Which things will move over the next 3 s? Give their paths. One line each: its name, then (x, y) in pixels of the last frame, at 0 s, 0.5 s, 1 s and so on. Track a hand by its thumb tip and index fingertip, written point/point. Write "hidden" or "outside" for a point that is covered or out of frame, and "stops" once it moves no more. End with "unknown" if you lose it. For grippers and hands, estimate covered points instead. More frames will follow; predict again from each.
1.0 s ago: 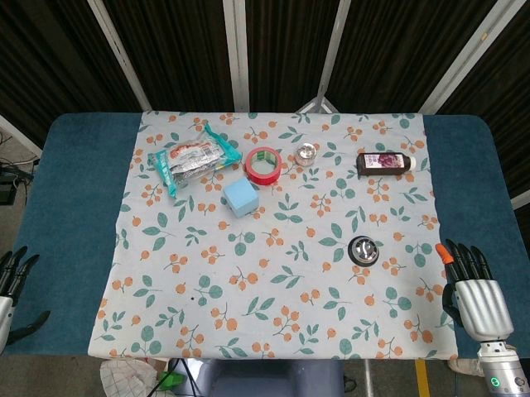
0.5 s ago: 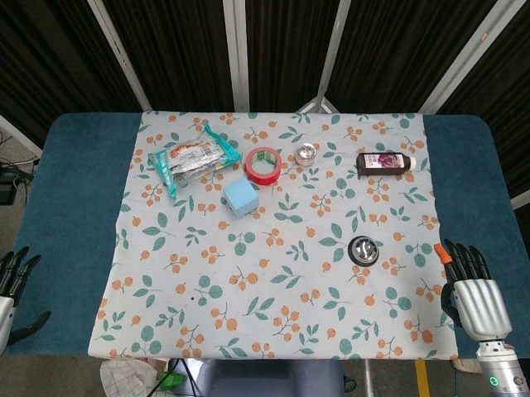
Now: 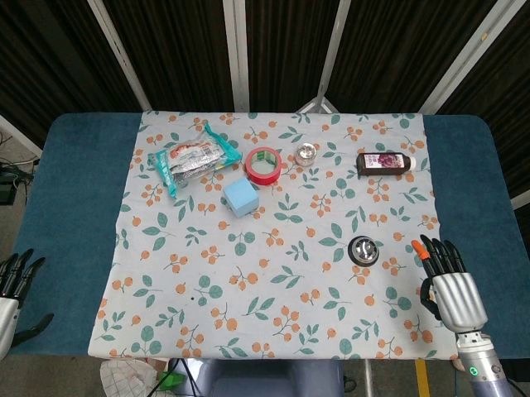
right robot hand: (428, 280)/(415, 242) (400, 261)/(385, 225) (383, 255)/(371, 222) (371, 253)/(361, 223) (369, 255)/(360, 224) (382, 240)/(369, 204) (440, 270)/(425, 227)

